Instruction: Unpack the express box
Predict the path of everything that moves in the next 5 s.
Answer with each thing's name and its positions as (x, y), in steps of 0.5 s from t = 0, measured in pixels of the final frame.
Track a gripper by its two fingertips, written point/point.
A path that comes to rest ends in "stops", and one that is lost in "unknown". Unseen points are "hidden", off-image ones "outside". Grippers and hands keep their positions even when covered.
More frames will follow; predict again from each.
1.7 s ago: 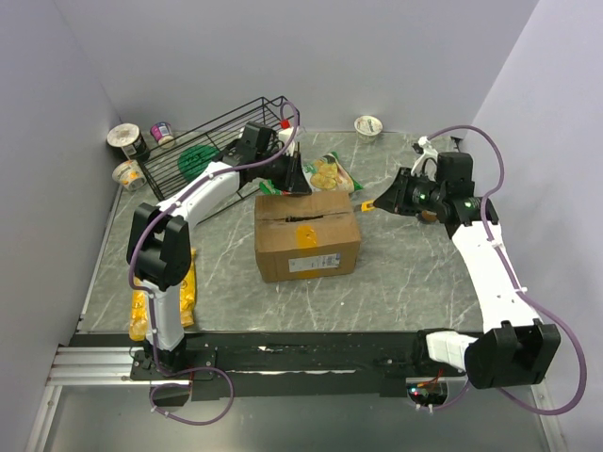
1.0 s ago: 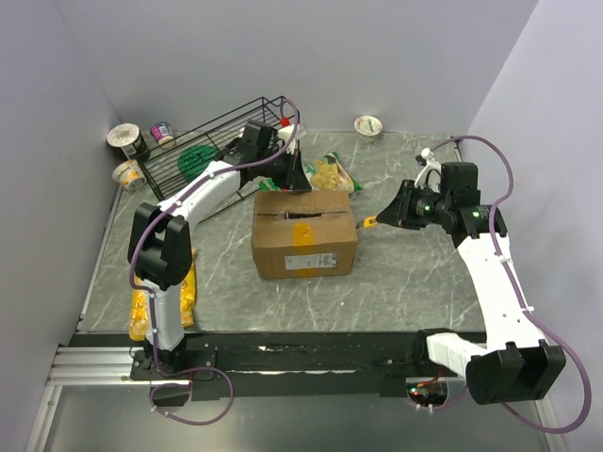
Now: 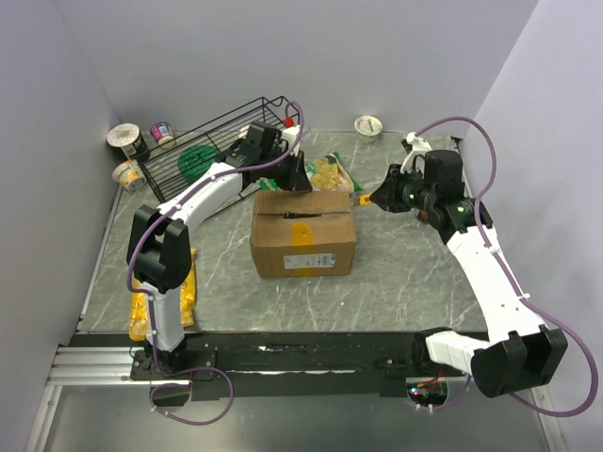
yellow utility knife: (371, 199) (371, 205) (372, 208) (377, 207) (373, 200) (370, 203) (371, 206) (371, 212) (371, 227) (378, 237) (370, 234)
robot's left gripper: (312, 189)/(312, 189) (312, 189)/(312, 189) (313, 188)/(313, 188) (313, 188)/(313, 188) (313, 188)/(313, 188) (313, 188)/(313, 188) (313, 188)/(313, 188) (312, 187)/(312, 187) (300, 188)/(300, 188) (291, 162)/(307, 174) (234, 223)/(234, 223)
robot's right gripper: (372, 196)/(375, 196) (368, 200)/(372, 200) (371, 212)/(374, 212) (381, 211)/(384, 212) (375, 198)/(378, 198) (372, 201)/(375, 201) (372, 204)/(375, 205) (372, 209)/(375, 209) (373, 226)/(375, 226) (384, 232)/(387, 231) (372, 231)/(375, 230)

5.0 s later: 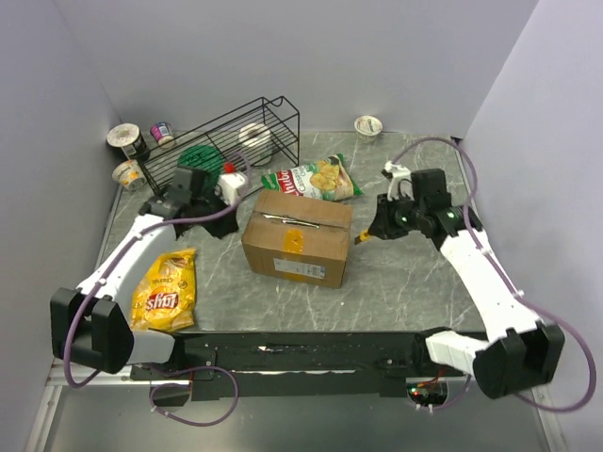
brown cardboard box: (298, 237) (323, 235) (320, 235) (321, 236) (311, 237) (308, 237) (307, 236) (304, 237) (312, 248) stops
yellow utility knife: (368, 234) hidden (389, 220) (369, 228) hidden (382, 196) (373, 238) (365, 231) (369, 213) (383, 198) (396, 198)
robot's left gripper: (238, 228)/(238, 228) (295, 256)/(296, 266) (275, 204)/(284, 217) (274, 227)/(282, 239) (285, 255)/(287, 274) (268, 208)/(277, 230) (256, 194)/(276, 204) (252, 219)/(270, 229) (261, 249)/(271, 257) (259, 196)/(270, 218) (300, 182)/(311, 193)
robot's right gripper: (370, 230)/(373, 229) (346, 180)/(349, 179) (389, 212)/(393, 211) (365, 228)/(368, 227) (315, 191)/(317, 189) (369, 170)/(373, 169) (373, 254)/(376, 253) (360, 226)/(363, 224) (363, 213)/(366, 211) (384, 191)/(387, 190) (397, 196)/(400, 196)

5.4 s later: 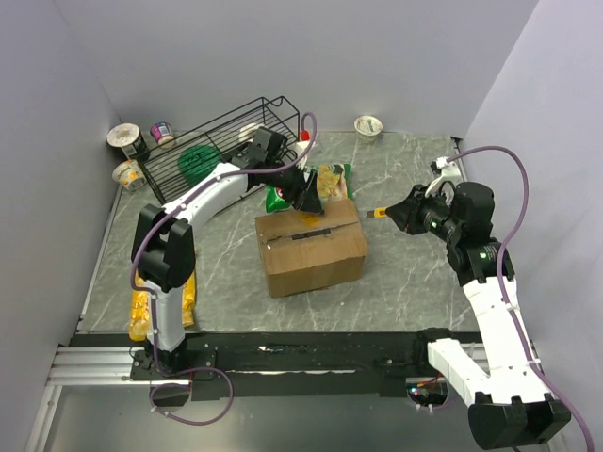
robot's right gripper: (388, 208)/(392, 208) (385, 205)/(388, 205) (383, 203)/(386, 203) (380, 202)/(383, 202) (378, 203)/(381, 203) (378, 208)/(381, 208) (382, 218)/(385, 218) (386, 229)/(389, 229) (385, 209)/(388, 209) (379, 207)/(382, 207) (379, 217)/(382, 217)

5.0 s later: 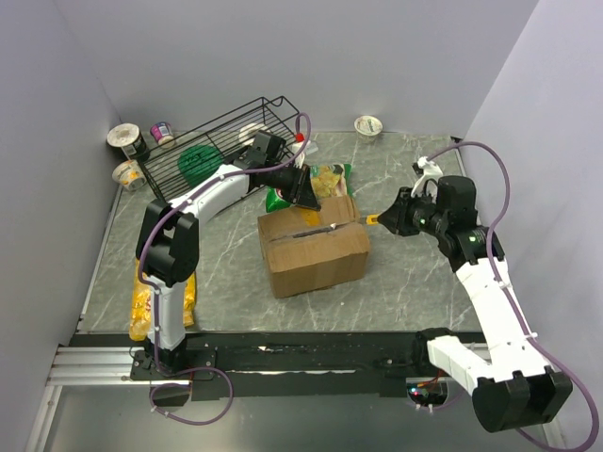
yellow utility knife: (380, 218) (383, 228) (386, 234) (392, 250) (405, 229) (398, 257) (403, 269) stops
robot's left gripper: (318, 207)/(319, 207) (319, 207)/(320, 208) (318, 207)/(319, 207) (312, 200)/(314, 201) (322, 171)/(334, 185) (295, 156)/(309, 176) (283, 179)/(297, 200) (232, 193)/(255, 210) (216, 223)/(241, 239) (227, 197)/(250, 214) (273, 192)/(289, 215)
robot's right gripper: (379, 218)/(383, 218) (383, 228)/(386, 228) (388, 235)/(391, 235) (395, 253)/(398, 252) (404, 227)/(408, 225) (393, 257)/(398, 242) (381, 264)/(394, 236) (387, 226)/(412, 205) (380, 201)/(408, 186) (329, 228)/(336, 199) (329, 255)/(332, 229)

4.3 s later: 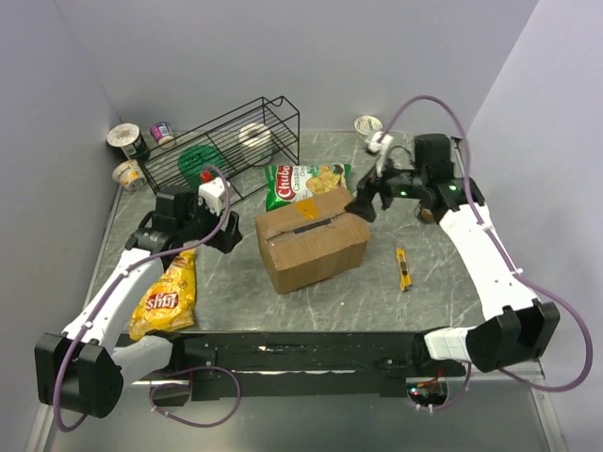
robot's left gripper: (216, 221)/(241, 236) (258, 182)/(276, 203) (285, 200)/(298, 225) (295, 199)/(306, 227) (300, 200)/(307, 232) (294, 197)/(303, 228) (301, 188)/(301, 190) (302, 188)/(302, 189) (304, 191)/(304, 191) (301, 188)/(301, 188) (300, 183)/(300, 183)
robot's right gripper: (344, 207)/(359, 183) (327, 248)/(330, 221) (329, 254)/(332, 227) (328, 255)/(332, 229) (330, 255)/(336, 231) (329, 255)/(336, 233) (331, 255)/(337, 230) (336, 248)/(341, 217) (328, 254)/(326, 222) (320, 250)/(314, 227) (331, 253)/(327, 234)

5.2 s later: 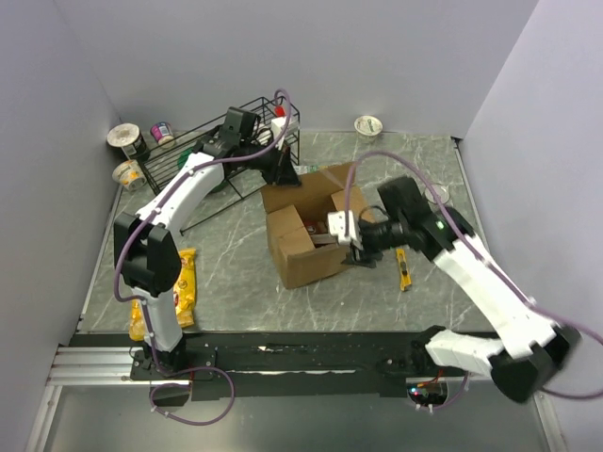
brown cardboard box: (317, 230) (320, 230) (318, 230) (319, 231) (322, 232) (324, 235) (323, 236) (323, 235) (325, 232) (318, 217) (322, 228)
yellow utility knife: (403, 269) hidden (403, 269) (403, 269) (403, 269) (403, 269) (403, 269) (403, 269) (403, 269) (403, 269) (417, 289)
red toothpaste carton: (321, 230) (324, 228) (324, 230) (324, 231) (326, 233) hidden hidden hidden (332, 193) (386, 220) (390, 235)
pink rounded item: hidden (328, 251) hidden (330, 253) (330, 256) hidden hidden hidden hidden (319, 233) (326, 254)
robot's left gripper: (301, 183)/(301, 183) (300, 181)/(301, 181) (304, 185)/(304, 185) (305, 187)/(305, 188) (306, 188)/(306, 188) (312, 193)/(312, 193) (311, 192)/(311, 192) (308, 188)/(308, 189) (308, 186)/(308, 186) (302, 181)/(302, 181) (311, 189)/(311, 189)
robot's right gripper: (340, 262)/(338, 243) (352, 298)/(349, 273) (340, 232)/(350, 199) (317, 231)/(322, 209) (334, 262)/(337, 236) (327, 256)/(329, 230) (323, 258)/(323, 236) (322, 236)/(322, 236) (334, 195)/(334, 195) (397, 188)/(397, 188) (375, 203)/(393, 192)

